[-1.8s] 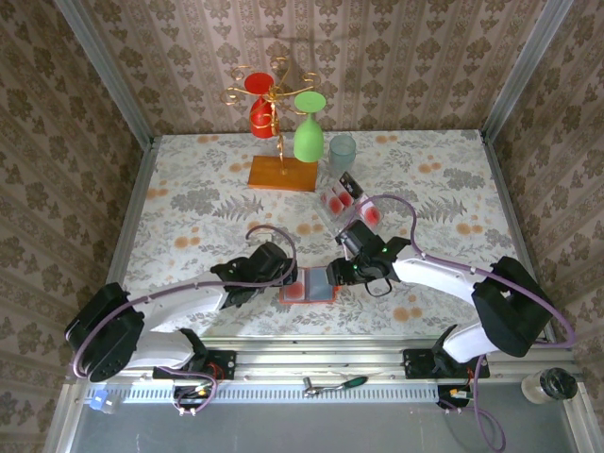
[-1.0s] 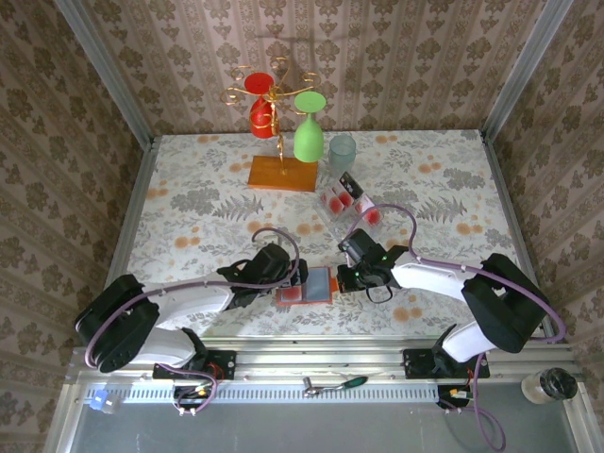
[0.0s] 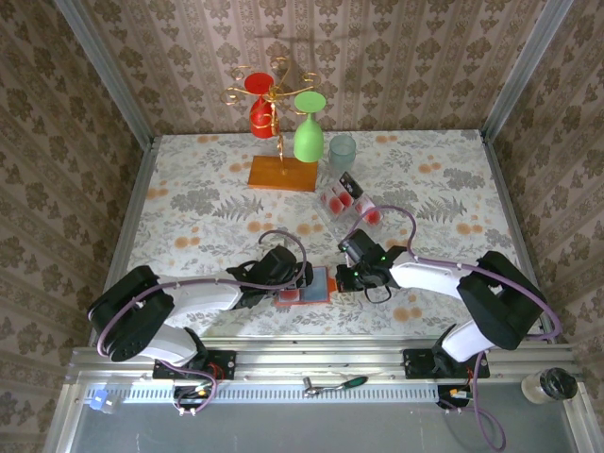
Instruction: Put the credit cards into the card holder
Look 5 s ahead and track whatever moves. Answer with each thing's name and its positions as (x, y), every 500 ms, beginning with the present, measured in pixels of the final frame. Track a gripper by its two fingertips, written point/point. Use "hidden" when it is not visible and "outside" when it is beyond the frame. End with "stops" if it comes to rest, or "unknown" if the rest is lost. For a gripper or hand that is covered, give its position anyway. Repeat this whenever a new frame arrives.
orange card holder: (303, 285) (304, 282) (305, 279) (313, 277) stops
robot's left gripper: (275, 272)/(306, 269) (274, 262)/(304, 258) (292, 255)/(319, 251) (311, 259)/(337, 254) (310, 263)/(336, 259) (285, 237)/(314, 232) (251, 254)/(281, 247) (258, 266)/(290, 266) (269, 268)/(301, 271) (272, 267)/(304, 270) (271, 272)/(303, 277)
robot's right gripper: (339, 283)/(340, 283) (335, 281)/(336, 281) (331, 275)/(332, 275) (337, 265)/(345, 266) (350, 256)/(356, 257) (332, 267)/(337, 267) (303, 277)/(307, 276) (317, 284)/(319, 284) stops

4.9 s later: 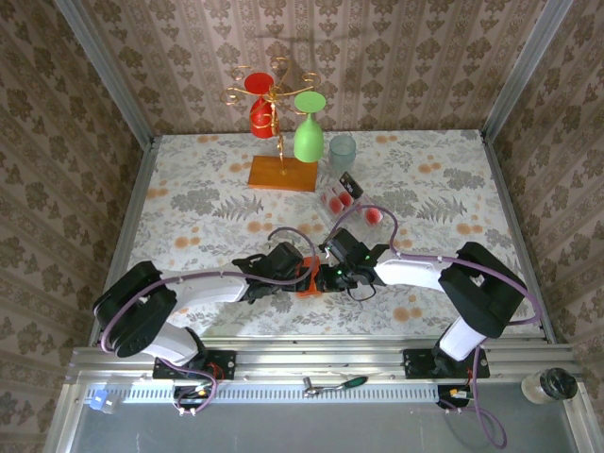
robot's right gripper: (318, 285)/(320, 285) (332, 262)/(340, 263) (325, 268)/(334, 267) (324, 271)/(329, 270) (326, 269)/(326, 269) (323, 270)/(324, 270) (319, 272)/(319, 272) stops

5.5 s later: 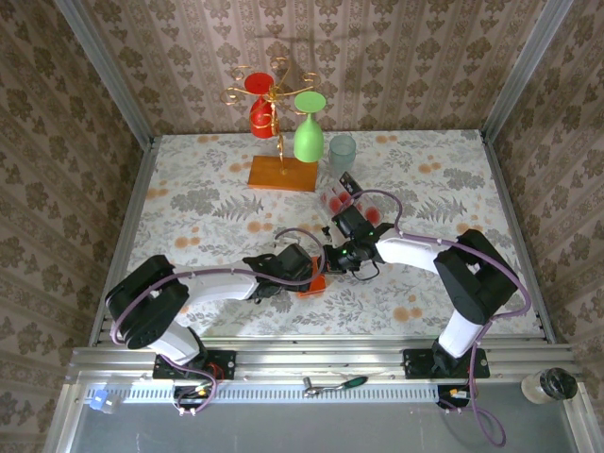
robot's left gripper: (270, 267)/(302, 274) (271, 267)/(303, 274) (271, 267)/(303, 274) (271, 267)/(304, 274) (271, 266)/(303, 273) (268, 246)/(301, 252) (234, 233)/(270, 235) (170, 228)/(208, 222) (164, 235)/(199, 229) (177, 221)/(210, 219) (178, 214)/(211, 213)
robot's right gripper: (319, 270)/(319, 270) (318, 273)/(318, 273) (318, 272)/(319, 272) (319, 272)/(320, 272) (325, 262)/(334, 264) (354, 250)/(374, 256) (395, 239)/(428, 249) (428, 220)/(464, 232) (420, 214)/(455, 222) (411, 217)/(443, 221) (407, 208)/(439, 210)

